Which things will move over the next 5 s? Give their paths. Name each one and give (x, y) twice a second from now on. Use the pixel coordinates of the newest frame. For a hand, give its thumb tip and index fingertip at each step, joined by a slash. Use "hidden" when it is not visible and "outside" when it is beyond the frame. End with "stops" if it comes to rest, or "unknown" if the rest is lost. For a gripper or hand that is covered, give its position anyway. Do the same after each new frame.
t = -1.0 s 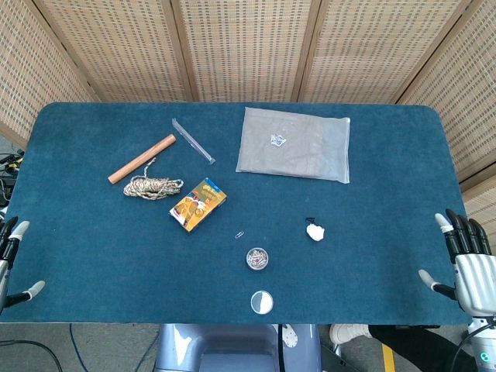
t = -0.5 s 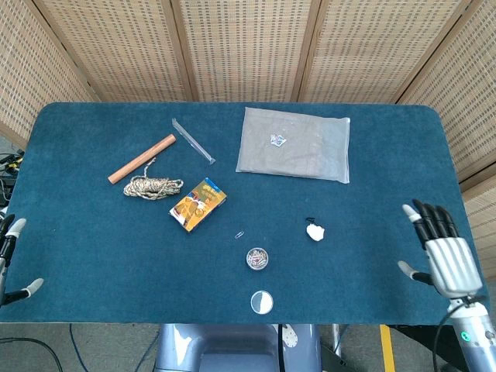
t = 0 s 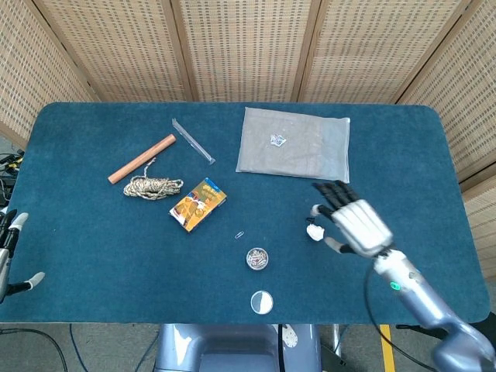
right robot hand: (326, 239)/(313, 212) (265, 236)/(254, 223) (253, 239)/(242, 230) (245, 241)/(237, 234) (241, 240)/(236, 234) (242, 238)/(237, 233) (245, 235)/(240, 230) (247, 246)/(240, 241) (251, 261)/(243, 256) stops

